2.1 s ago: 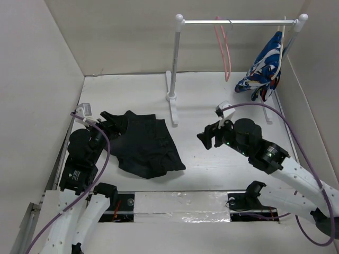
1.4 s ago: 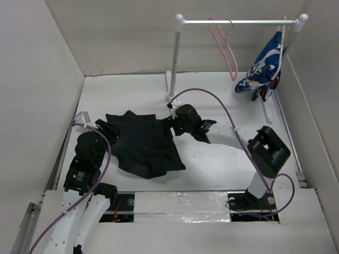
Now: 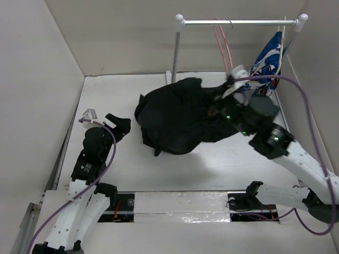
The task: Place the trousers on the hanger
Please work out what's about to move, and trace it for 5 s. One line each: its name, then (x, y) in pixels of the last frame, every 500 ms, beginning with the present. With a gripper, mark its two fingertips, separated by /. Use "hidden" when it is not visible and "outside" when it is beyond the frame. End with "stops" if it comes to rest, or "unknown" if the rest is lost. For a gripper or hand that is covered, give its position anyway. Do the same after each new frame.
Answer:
black trousers: (185, 116) (218, 120) (208, 123) (199, 123) (170, 135) (192, 164) (192, 159) (191, 148) (191, 143) (189, 142) (185, 140)
robot's left gripper: (117, 128)/(129, 120) (139, 145)/(149, 139) (164, 153)/(177, 151) (160, 134)/(162, 134) (93, 113)/(104, 104) (103, 133)/(117, 123) (123, 134)/(133, 129) (135, 146)/(151, 146) (127, 148)/(143, 147) (130, 142)/(131, 142) (137, 86)/(140, 86)
robot's right gripper: (197, 88)/(197, 88) (235, 85)/(235, 85) (231, 87)/(231, 87) (236, 90)/(236, 90) (207, 115)/(207, 115) (241, 122)/(241, 122) (256, 115)/(256, 115) (264, 102)/(264, 102) (261, 100)/(261, 100) (262, 106)/(262, 106) (262, 113)/(262, 113)

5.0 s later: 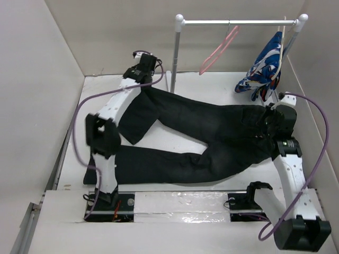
robot's left gripper: (137, 86)/(140, 86) (112, 109)/(126, 104) (120, 131)/(127, 127) (98, 111)/(99, 110) (85, 108)/(87, 105) (94, 109)/(103, 100) (103, 104)/(105, 102) (104, 108)/(107, 106) (105, 111)/(111, 107) (100, 136)/(105, 129) (106, 158)/(109, 152)
robot's right gripper: (262, 113)/(262, 113) (263, 112)/(263, 112) (262, 109)/(262, 109) (263, 112)/(263, 112) (267, 111)/(267, 112) (238, 98)/(241, 98) (151, 161)/(157, 148) (138, 154)/(141, 149) (140, 134)/(143, 130) (165, 131)/(165, 131) (199, 129)/(200, 129)

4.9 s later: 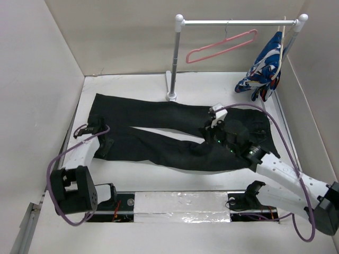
robot's left gripper: (106, 156)/(109, 149) (104, 161)/(108, 151) (106, 153)/(107, 152) (94, 123)/(94, 122) (109, 130)/(110, 129) (110, 132)/(111, 131) (113, 133)/(114, 132) (111, 134)/(112, 133) (92, 131)/(93, 130) (103, 129)/(104, 128) (94, 131)/(94, 130)
robot's right gripper: (197, 128)/(198, 128) (201, 136)/(201, 135) (212, 131)/(212, 131) (240, 136)/(250, 139) (255, 142)/(267, 151) (255, 129)/(255, 130) (262, 139)/(271, 148) (261, 147)/(261, 147) (286, 140)/(286, 140) (282, 141)/(282, 141) (283, 133)/(283, 133)

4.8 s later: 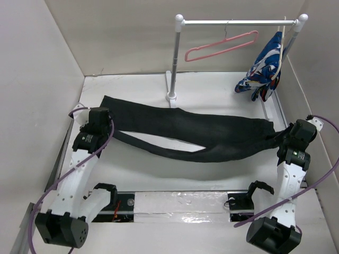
black trousers: (188, 132) (186, 129) (186, 122) (185, 121) (185, 121) (185, 121) (185, 121) (185, 120) (184, 118) stops
robot's left gripper: (101, 128)/(102, 127) (94, 117)/(95, 116) (102, 100)/(103, 99) (94, 106)/(106, 98) (96, 122)/(106, 114) (92, 96)/(102, 88) (94, 106)/(100, 102) (96, 98)/(97, 98) (93, 79)/(94, 78) (88, 94)/(101, 86) (82, 112)/(86, 107)
robot's right gripper: (282, 136)/(282, 136) (279, 129)/(279, 129) (271, 117)/(271, 117) (265, 105)/(278, 114) (249, 133)/(252, 134) (244, 132)/(244, 132) (233, 132)/(233, 132) (227, 132)/(227, 132) (227, 131)/(227, 131) (226, 129)/(230, 129) (223, 129)/(223, 129)

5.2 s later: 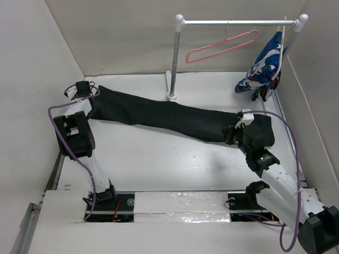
black trousers: (182, 117) (182, 117) (182, 117) (180, 120) (182, 130) (179, 138) (176, 138) (151, 140) (150, 139) (177, 140) (165, 141)
robot's left gripper: (89, 116)/(95, 109) (94, 114)/(99, 108) (94, 113)/(95, 112) (87, 117)/(88, 116) (84, 136)/(85, 135) (74, 148)/(82, 136) (138, 113)/(139, 112) (162, 142)/(163, 142) (164, 154)/(165, 154) (205, 153)/(206, 153) (136, 114)/(142, 110)
robot's right gripper: (222, 129)/(222, 129) (216, 133)/(216, 133) (217, 133)/(226, 132) (247, 138)/(258, 147) (261, 140)/(261, 140) (264, 144)/(273, 157) (268, 141)/(270, 144) (231, 128)/(231, 128) (234, 106)/(234, 106) (221, 99)/(221, 99) (179, 92)/(179, 92)

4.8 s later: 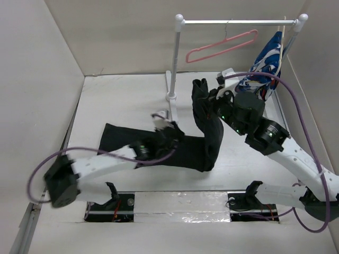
black trousers: (172, 139) (156, 144) (149, 146) (149, 146) (151, 145) stops
pink hanger: (222, 46) (222, 46) (222, 46) (222, 46) (222, 46) (222, 46) (222, 46) (222, 46) (224, 44) (229, 41) (232, 41)
robot's left gripper: (177, 134)/(183, 133) (106, 113)/(111, 108) (104, 126)/(112, 121) (145, 144)/(153, 142) (146, 150)/(153, 147) (159, 137)/(160, 137) (164, 132)/(166, 132) (165, 133)/(167, 133) stops
robot's right gripper: (198, 97)/(198, 97) (127, 107)/(128, 106) (155, 145)/(157, 144) (197, 150)/(208, 148) (200, 148)/(200, 148) (213, 98)/(213, 98) (197, 55)/(207, 59) (191, 51)/(198, 57) (189, 48)/(193, 51) (194, 54)/(194, 54) (198, 59)/(199, 59)

